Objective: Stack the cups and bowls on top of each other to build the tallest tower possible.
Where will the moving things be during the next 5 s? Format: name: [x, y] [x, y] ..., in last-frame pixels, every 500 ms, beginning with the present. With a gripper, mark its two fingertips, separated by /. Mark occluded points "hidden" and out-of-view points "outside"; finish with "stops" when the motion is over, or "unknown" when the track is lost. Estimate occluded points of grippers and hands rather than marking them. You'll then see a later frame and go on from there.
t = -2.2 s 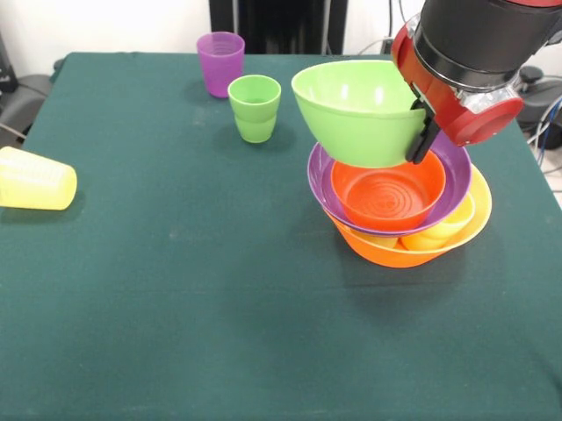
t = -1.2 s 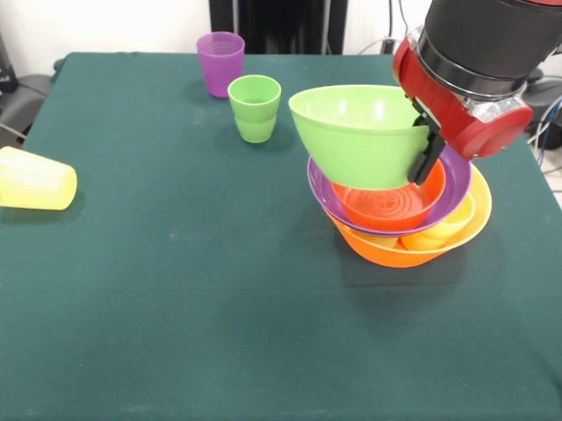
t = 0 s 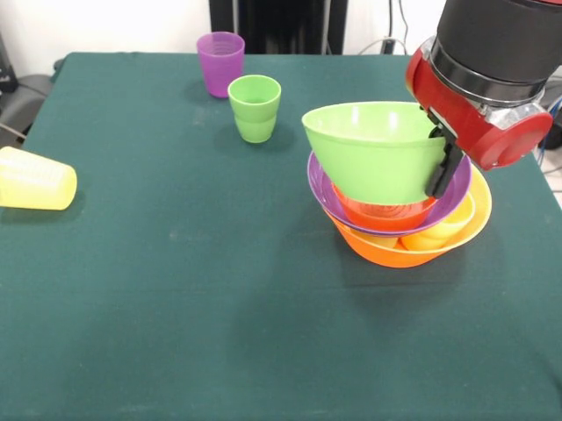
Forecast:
green bowl: [378, 152] [383, 155] [380, 156] [376, 152] [375, 146] [375, 145] [375, 150] [389, 168] stops
small red-orange bowl: [388, 187] [388, 187] [388, 187] [388, 187] [388, 187] [388, 187] [388, 187] [387, 199] stops
gripper: [428, 189]/[428, 189] [432, 192]/[432, 192] [429, 193]/[429, 193] [424, 190]/[424, 190] [422, 185]/[422, 185] [422, 185]/[422, 185] [422, 185]/[422, 184] [435, 202]/[410, 168] [434, 200]/[409, 166] [455, 158]/[426, 125] [499, 59]/[460, 30]

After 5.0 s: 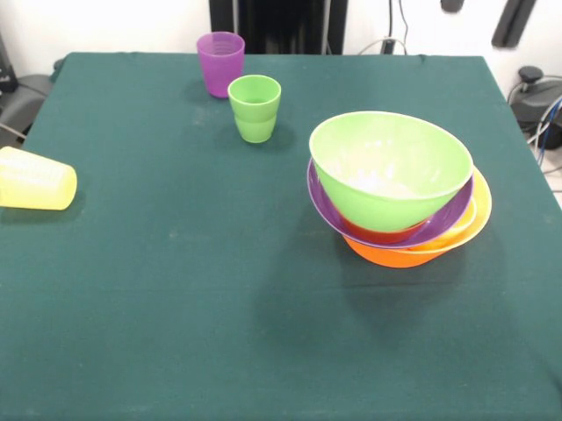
gripper: [499, 45]/[460, 17] outside outside [170, 4]/outside [170, 47]/[168, 24] [196, 73]/[193, 49] [209, 81]/[205, 56] [202, 96]/[198, 72] [214, 102]/[208, 78] [251, 100]/[242, 77] [263, 99]/[252, 76]

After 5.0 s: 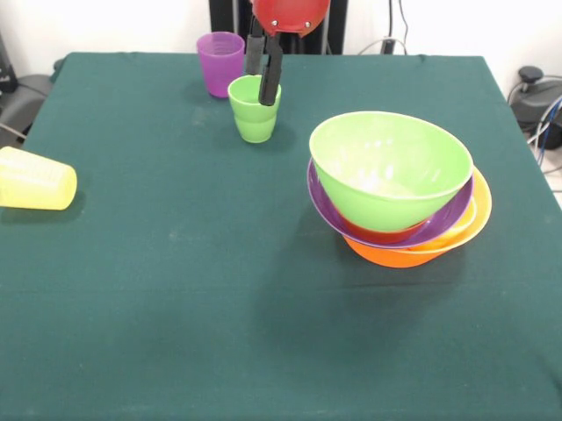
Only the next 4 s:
gripper: [263, 99]/[252, 76] [256, 102]/[246, 79] [247, 109]/[238, 87] [247, 117]/[240, 96] [260, 125]/[254, 104] [284, 135]/[277, 114] [279, 137]/[274, 115] [275, 133]/[270, 112] [278, 128]/[273, 107]

